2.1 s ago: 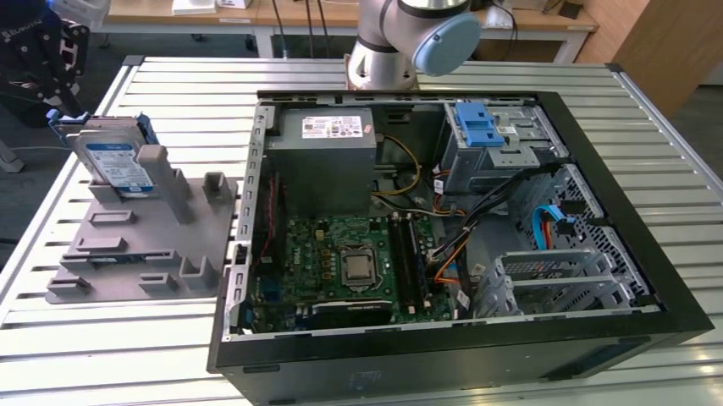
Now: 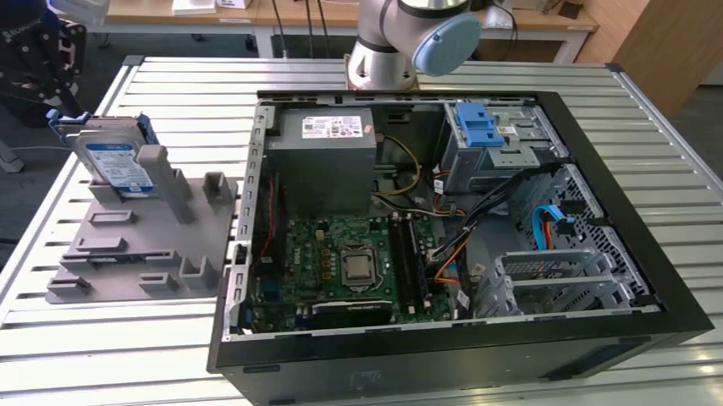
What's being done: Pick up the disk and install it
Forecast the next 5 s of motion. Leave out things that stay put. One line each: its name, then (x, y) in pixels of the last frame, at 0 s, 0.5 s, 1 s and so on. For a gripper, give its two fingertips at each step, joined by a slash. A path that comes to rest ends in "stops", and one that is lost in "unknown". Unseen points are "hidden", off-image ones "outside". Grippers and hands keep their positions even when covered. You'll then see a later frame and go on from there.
gripper: (75, 115)/(75, 115) (74, 115)/(74, 115) (75, 114)/(72, 117) (77, 113)/(70, 120) (82, 107)/(64, 128) (82, 108)/(64, 131) (81, 108)/(65, 131) (82, 108)/(65, 131) (82, 110)/(67, 133) (82, 113)/(67, 135) (85, 116)/(70, 138)

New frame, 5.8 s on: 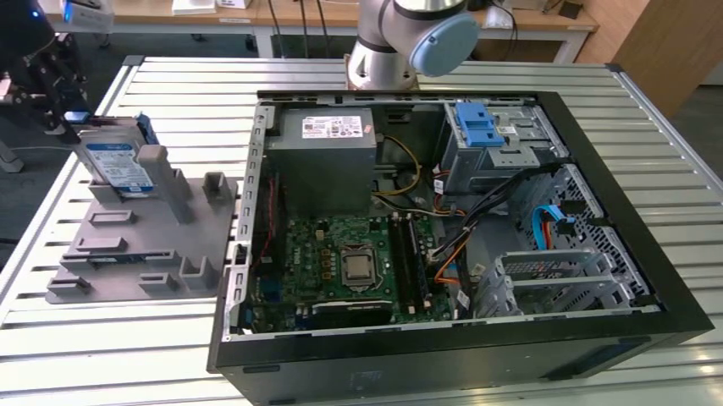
gripper: (87, 120)/(74, 143) (90, 123)/(76, 146) (92, 125)/(79, 147) (93, 128)/(80, 150) stops

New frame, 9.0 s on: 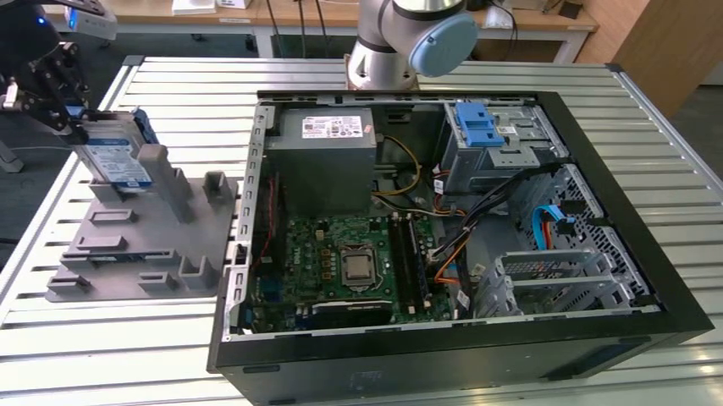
hard disk in blue caddy: (116, 153) (116, 153) (115, 151) (114, 149) (113, 148) (112, 146) (112, 144) (110, 142) (109, 138) stops
gripper: (88, 129)/(80, 143) (88, 128)/(79, 142) (86, 126)/(78, 140) (86, 125)/(77, 139) (85, 123)/(76, 137) (84, 122)/(75, 136) (82, 120)/(73, 133) (80, 117)/(71, 130) (77, 112)/(68, 126) stops

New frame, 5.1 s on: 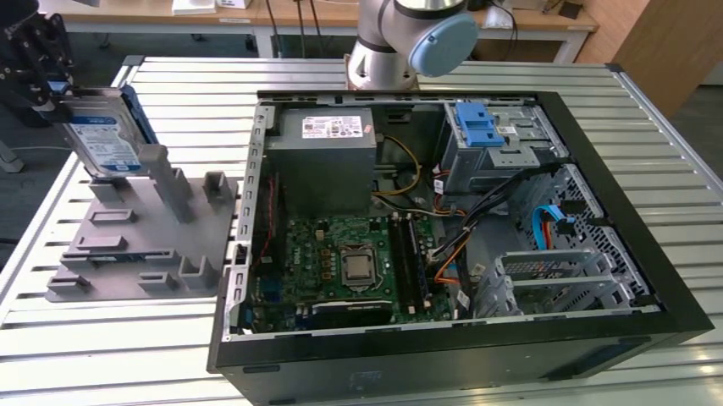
hard disk in blue caddy: (107, 134) (107, 133) (106, 131) (104, 127) (103, 124) (101, 120) (99, 115) (97, 110) (94, 104) (90, 98) (86, 91)
gripper: (74, 107)/(65, 121) (73, 106)/(63, 120) (71, 103)/(61, 117) (70, 101)/(60, 114) (67, 96)/(57, 110) (64, 92)/(53, 105) (61, 87)/(50, 101) (57, 82)/(46, 95) (54, 76)/(42, 90) (50, 70)/(38, 84) (42, 59)/(30, 73)

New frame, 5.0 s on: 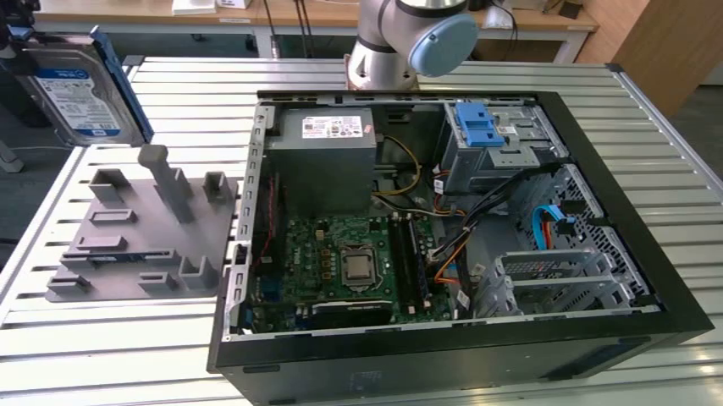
hard disk in blue caddy: (86, 91) (78, 77) (71, 63) (63, 48) (56, 34) (51, 24) (50, 23) (61, 26) (72, 28) (84, 28) (95, 28)
gripper: (42, 59)/(30, 73) (33, 45)/(20, 58) (22, 28)/(8, 41) (11, 12)/outside outside outside outside outside outside outside outside

